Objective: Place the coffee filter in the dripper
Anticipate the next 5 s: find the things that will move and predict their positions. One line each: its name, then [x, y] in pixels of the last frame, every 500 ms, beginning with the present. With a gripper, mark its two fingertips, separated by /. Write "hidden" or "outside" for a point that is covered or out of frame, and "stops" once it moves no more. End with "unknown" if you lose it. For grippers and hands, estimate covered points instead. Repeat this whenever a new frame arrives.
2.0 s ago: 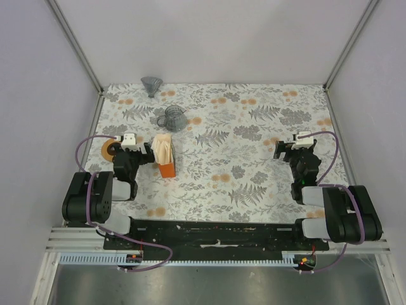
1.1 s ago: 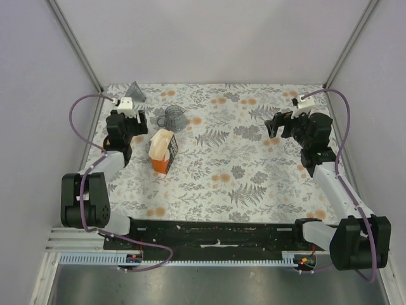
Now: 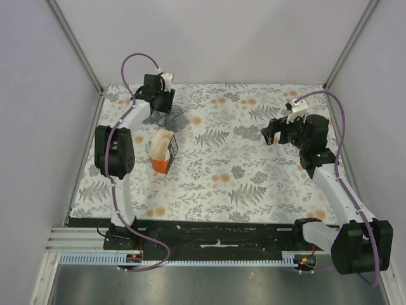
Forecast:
glass coffee server: [174, 119] [181, 121] [213, 134] [220, 153] [221, 158] stops
ribbed glass dripper cone: [151, 116] [160, 113] [164, 101] [164, 92] [159, 87] [160, 87] [165, 92] [165, 98] [164, 104] [165, 103] [167, 96]
robot's left gripper: [162, 106]/[171, 109] [173, 111]/[173, 111] [209, 123]/[209, 123] [219, 145]/[219, 145] [215, 136]/[224, 144] [173, 103]/[186, 110] [153, 131]/[157, 133] [161, 138]/[164, 140] [160, 139]/[163, 140] [160, 141]/[161, 142] [161, 142]/[161, 142]
robot's right gripper: [262, 130]/[280, 123] [262, 131]/[280, 124] [263, 129]/[282, 122] [267, 126]/[288, 120] stops

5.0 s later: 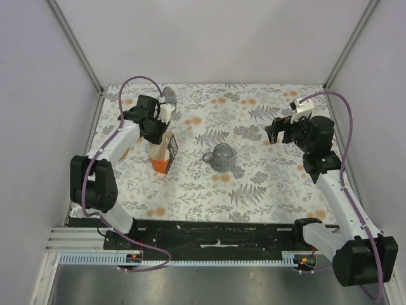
ribbed glass dripper cone: [167, 97] [164, 90] [162, 88] [164, 90] [166, 95] [165, 99] [165, 98] [166, 92] [164, 90] [165, 93] [167, 96]
paper coffee filter: [162, 144] [162, 144] [162, 144] [162, 144] [162, 144] [162, 144] [163, 142] [163, 140] [158, 141] [158, 133] [162, 131]
robot's left gripper: [161, 142]/[161, 142] [159, 137]/[159, 137] [160, 137]/[160, 137] [160, 135]/[160, 135] [160, 135]/[160, 135] [160, 135]/[160, 135] [155, 134]/[163, 137] [153, 131]/[162, 135] [150, 129]/[161, 134] [152, 111]/[164, 114] [155, 101]/[167, 104]
robot's right gripper: [266, 127]/[286, 120] [265, 127]/[285, 121] [195, 130]/[207, 122] [160, 138]/[172, 131] [159, 138]/[168, 133] [166, 136]/[168, 135] [166, 135]/[166, 135] [166, 127]/[166, 127] [163, 135]/[164, 135] [162, 125]/[170, 121] [172, 119]/[179, 115]

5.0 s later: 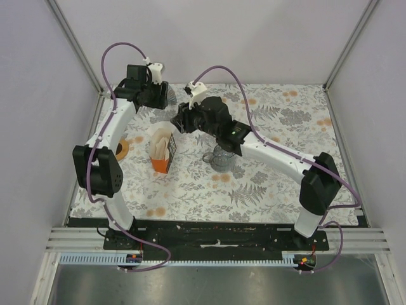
ribbed glass dripper cone: [167, 97] [167, 103] [166, 102] [173, 95] [204, 109] [206, 118] [224, 122] [278, 135] [285, 143] [286, 146] [293, 154]
robot's left gripper: [155, 101]/[167, 104] [155, 93]/[167, 94] [157, 101]/[157, 101] [165, 96]/[165, 96] [196, 108]/[196, 108] [200, 119]/[200, 119] [188, 114]/[202, 122] [138, 117]/[155, 120] [103, 137]/[120, 137] [99, 149]/[110, 148] [105, 148]/[114, 147]
robot's right gripper: [172, 119]/[179, 116] [186, 130]/[195, 125] [193, 131]/[202, 127] [198, 130]/[208, 125] [224, 119]/[239, 114] [213, 125]/[224, 120] [235, 119]/[235, 119] [291, 134]/[291, 134] [296, 147]/[296, 147] [293, 148]/[299, 150] [295, 141]/[302, 144]

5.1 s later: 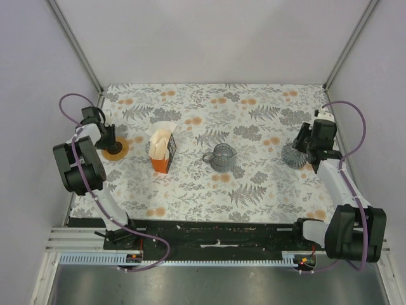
ribbed glass dripper cone: [294, 155] [312, 164] [324, 160] [323, 159] [315, 161] hidden hidden [298, 161] hidden hidden [313, 164]
wooden dripper ring: [115, 148] [115, 145] [134, 128] [170, 123] [200, 133] [200, 133] [204, 132] [218, 133] [222, 141] [223, 145] [224, 148]
robot's left gripper: [106, 148]/[114, 147] [111, 144]/[111, 144] [124, 122]/[124, 122] [179, 118]/[179, 118] [201, 131]/[201, 131] [203, 134]/[203, 134] [193, 123]/[201, 127] [180, 117]/[191, 122] [176, 116]/[188, 121] stops
robot's right gripper: [295, 140]/[302, 143] [296, 137]/[305, 139] [267, 131]/[282, 129] [221, 142]/[230, 125] [204, 135]/[214, 115] [203, 127]/[208, 118] [210, 129]/[215, 122] [227, 133]/[233, 129] [229, 139]/[234, 137] [229, 144]/[234, 142] [225, 134]/[241, 127]

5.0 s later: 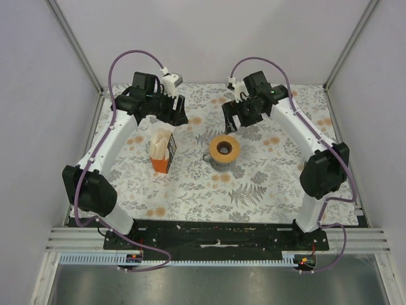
ribbed glass dripper cone: [313, 164] [301, 158] [293, 154] [289, 142] [268, 131] [228, 141] [225, 143] [225, 143] [226, 143] [222, 142] [221, 143]
robot's left gripper: [175, 115]/[187, 121] [174, 115]/[187, 122] [174, 116]/[186, 122] [174, 116]/[186, 122] [174, 116]/[186, 123] [186, 124]/[197, 130] [205, 135]/[214, 140] [215, 142]/[215, 142] stops
robot's right gripper: [227, 132]/[243, 126] [286, 130]/[308, 133] [293, 141]/[310, 145] [302, 153]/[302, 153] [277, 117]/[277, 117] [237, 144]/[237, 144] [236, 145]/[236, 145] [235, 147]/[235, 147] [234, 136]/[237, 136] [233, 134]/[233, 134] [233, 136]/[233, 136]

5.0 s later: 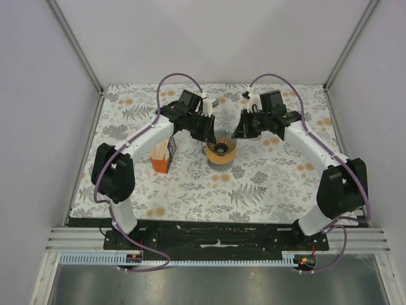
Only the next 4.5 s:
robot's left gripper: [214, 142]/[216, 143] [211, 143]/[214, 143] [211, 142]/[213, 142] [210, 141]/[214, 143] [204, 128]/[214, 133] [158, 108]/[169, 110] [135, 111]/[144, 110] [143, 122]/[152, 120] [149, 128]/[157, 127] [157, 128]/[157, 128]
robot's right gripper: [233, 137]/[233, 137] [230, 136]/[230, 136] [229, 136]/[229, 136] [229, 137]/[229, 137] [227, 138]/[231, 136] [227, 134]/[235, 131] [232, 133]/[240, 129] [234, 133]/[243, 129] stops

